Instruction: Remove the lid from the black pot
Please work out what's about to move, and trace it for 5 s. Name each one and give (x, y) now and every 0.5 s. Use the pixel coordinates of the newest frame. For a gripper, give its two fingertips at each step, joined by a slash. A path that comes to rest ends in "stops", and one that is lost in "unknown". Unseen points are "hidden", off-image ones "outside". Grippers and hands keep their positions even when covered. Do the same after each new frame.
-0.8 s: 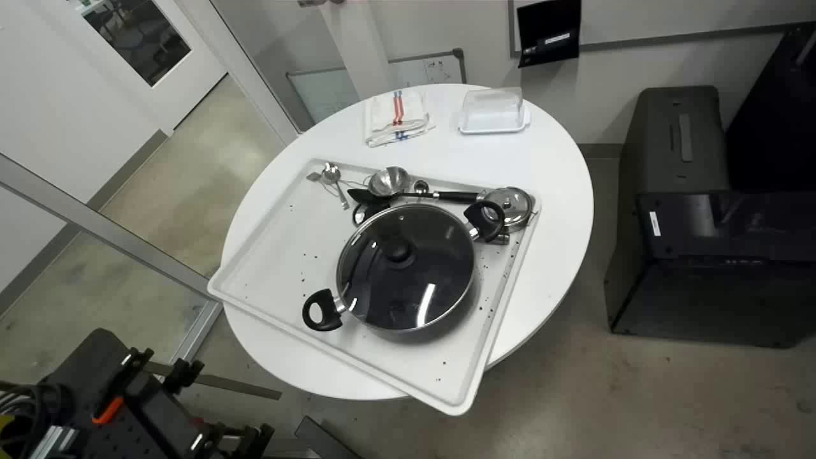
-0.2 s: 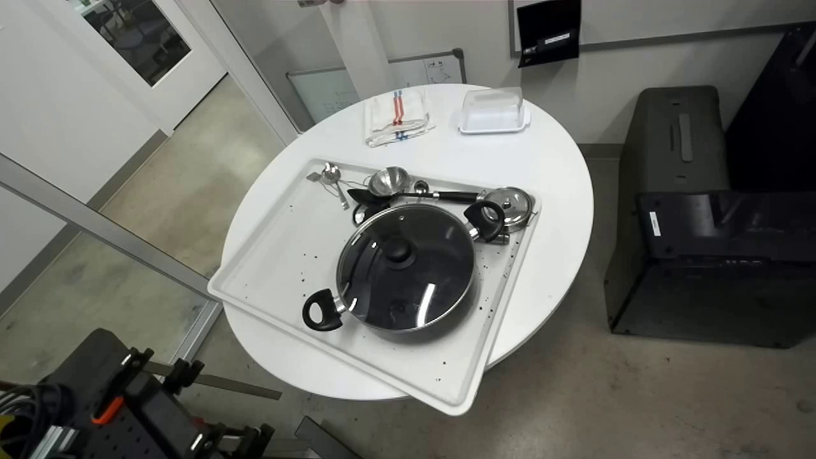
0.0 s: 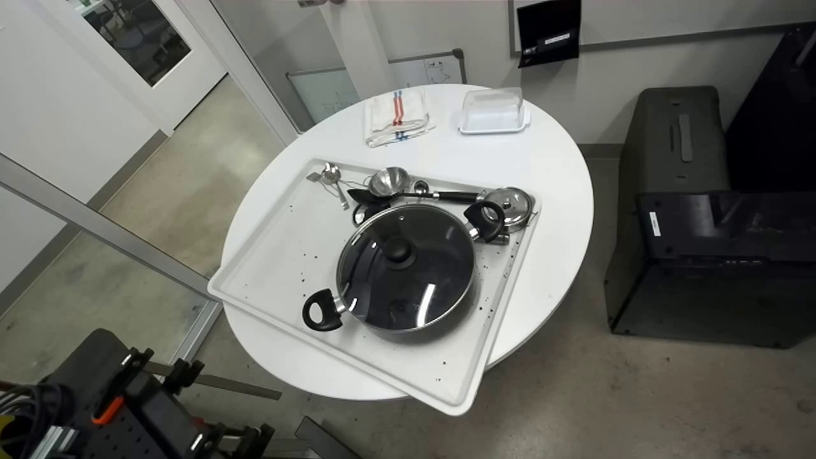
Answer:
gripper: outside outside (131, 124)/(83, 105) (248, 148)/(199, 124) (330, 192)/(286, 166) (380, 218)/(339, 190) (397, 238)/(361, 208) (409, 256)/(378, 225) (414, 270)/(384, 240) (414, 269)/(384, 241) (409, 262)/(390, 245)

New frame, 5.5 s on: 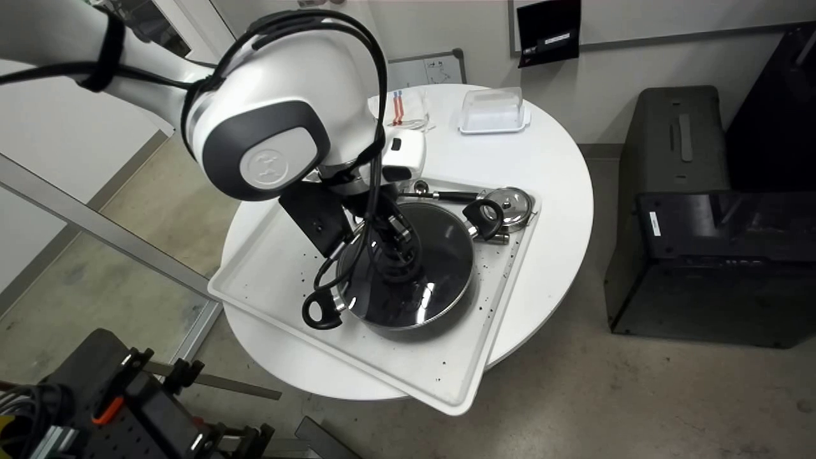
glass lid with black knob: (404, 264) (392, 251) (371, 243) (331, 246) (291, 249) (285, 250) (290, 249) (295, 249) (303, 255) (312, 262) (318, 266)
gripper: (408, 260)/(392, 245) (403, 250)/(386, 236) (375, 233)/(358, 220) (334, 235)/(316, 229) (290, 236)/(272, 235) (269, 239)/(251, 241) (277, 246)/(260, 248) (294, 239)/(277, 242) (313, 247)/(296, 250) (320, 254)/(302, 258) (324, 253)/(293, 258)

